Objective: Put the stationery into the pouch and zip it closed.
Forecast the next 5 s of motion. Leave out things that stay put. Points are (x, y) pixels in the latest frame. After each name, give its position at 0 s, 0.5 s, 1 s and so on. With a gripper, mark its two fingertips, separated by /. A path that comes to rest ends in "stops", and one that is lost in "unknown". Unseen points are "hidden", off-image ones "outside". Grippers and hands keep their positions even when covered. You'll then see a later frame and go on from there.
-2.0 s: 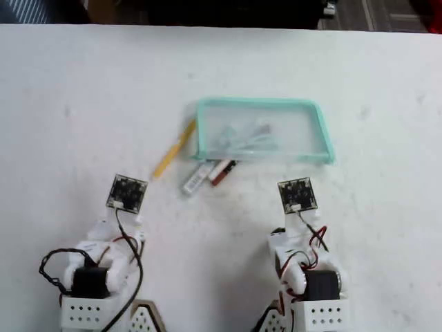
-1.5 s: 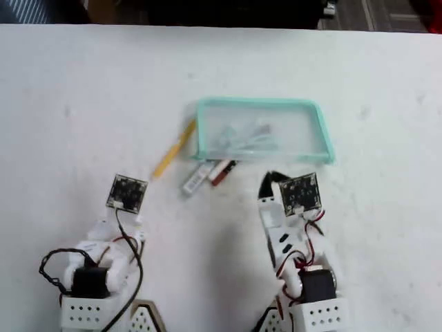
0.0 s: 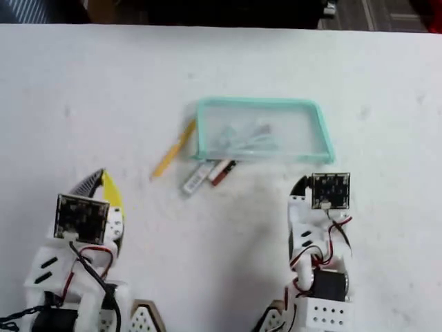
left gripper: (102, 169)/(105, 170) (131, 144)/(134, 146) (173, 142)/(178, 145) (186, 148)/(195, 153) (188, 147)/(200, 154) stops
right gripper: (306, 176)/(310, 176) (314, 176)/(318, 176) (313, 177)/(318, 177) (308, 180)/(315, 180) (296, 189)/(310, 187) (293, 190)/(311, 187) (311, 174)/(331, 173) (313, 168)/(336, 165) (328, 146)/(351, 146) (340, 139)/(362, 144) (340, 144)/(360, 151)

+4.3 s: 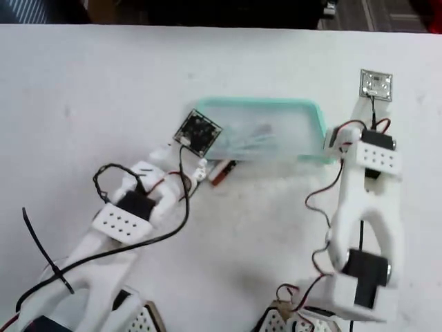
left gripper: (189, 146)/(202, 154) (189, 146)/(202, 154) (179, 146)/(193, 153) (163, 146)/(176, 151) (149, 147)/(163, 150) (173, 147)/(191, 157) (190, 143)/(208, 155) (189, 139)/(207, 150) (194, 142)/(207, 151) (198, 147)/(207, 153) (173, 139)/(180, 144)
right gripper: (340, 137)/(363, 141) (340, 142)/(361, 148) (337, 146)/(356, 152) (330, 148)/(349, 154) (323, 152)/(340, 156) (316, 154)/(331, 156) (315, 155)/(329, 156) (315, 155)/(329, 156) (314, 155)/(329, 156) stops

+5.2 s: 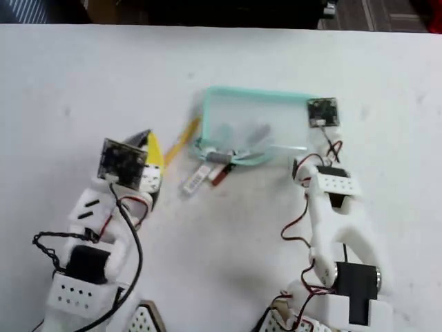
translucent mint-green zipper pouch: (266, 124) (266, 124) (266, 124) (266, 124) (266, 124) (266, 123) (264, 121) (263, 119) (261, 116) (261, 115) (265, 115)
left gripper: (149, 129)/(152, 131) (131, 125)/(134, 127) (150, 131)/(153, 132) (133, 125)/(135, 127) (124, 126)/(127, 128) (135, 129)/(138, 130) (144, 133)/(146, 135) stops
right gripper: (309, 156)/(324, 154) (280, 160)/(294, 155) (266, 168)/(280, 161) (231, 185)/(240, 173) (217, 188)/(225, 175) (207, 168)/(214, 154) (206, 160)/(214, 146) (209, 157)/(217, 143) (219, 153)/(225, 142) (223, 147)/(227, 141) (222, 129)/(227, 124)

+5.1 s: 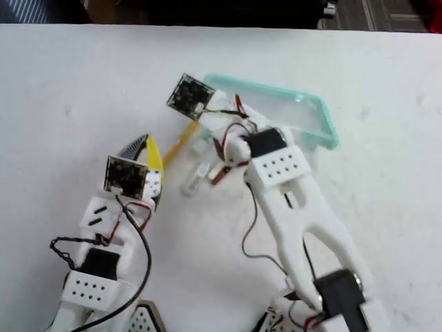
translucent mint-green zipper pouch: (266, 116) (273, 114) (320, 142) (305, 170) (282, 171) (276, 174) (270, 177) (273, 185) (279, 200) (276, 223) (272, 208)
left gripper: (147, 133)/(150, 135) (147, 133)/(150, 135) (147, 133)/(150, 135) (147, 133)/(150, 135) (147, 133)/(149, 135) (144, 133)/(147, 134) (141, 132)/(144, 133) (154, 129)/(167, 138) (182, 128)/(205, 144) (225, 147)/(234, 155) (242, 187)/(249, 194)
right gripper: (222, 126)/(227, 120) (268, 109)/(276, 104) (368, 91)/(381, 90) (361, 109)/(375, 108) (329, 118)/(343, 115) (312, 131)/(327, 128) (296, 145)/(311, 141) (296, 164)/(312, 161) (301, 187)/(316, 183) (280, 201)/(294, 195) (277, 195)/(291, 188)

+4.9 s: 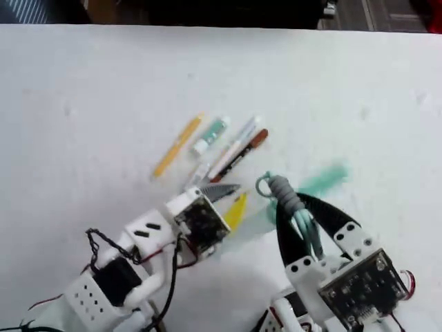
translucent mint-green zipper pouch: (276, 213) (256, 196) (243, 191) (243, 185) (244, 185) (246, 184) (245, 188) (239, 190) (230, 184) (225, 181) (224, 181)
left gripper: (240, 186)/(247, 192) (218, 182)/(228, 190) (181, 185)/(205, 203) (189, 202)/(224, 231) (196, 192)/(227, 214) (203, 182)/(229, 198) (208, 180)/(236, 194) (208, 184)/(237, 197) (207, 184)/(223, 189) (208, 186)/(218, 194) (207, 185)/(217, 194)
right gripper: (280, 199)/(294, 192) (269, 182)/(283, 174) (266, 163)/(281, 157) (266, 152)/(281, 147) (261, 165)/(275, 159) (255, 178)/(270, 171) (251, 188)/(266, 180) (242, 184)/(257, 175) (235, 163)/(248, 154) (246, 146)/(257, 137) (266, 140)/(275, 132)

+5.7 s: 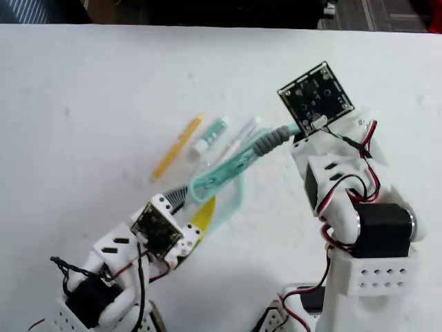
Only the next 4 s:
right gripper: (293, 133)/(301, 125) (306, 139)/(314, 132) (319, 146)/(328, 139) (336, 150)/(345, 144) (362, 138)/(370, 132) (379, 128)/(387, 123) (385, 122)/(394, 118) (360, 144)/(392, 126) (317, 198)/(368, 168)

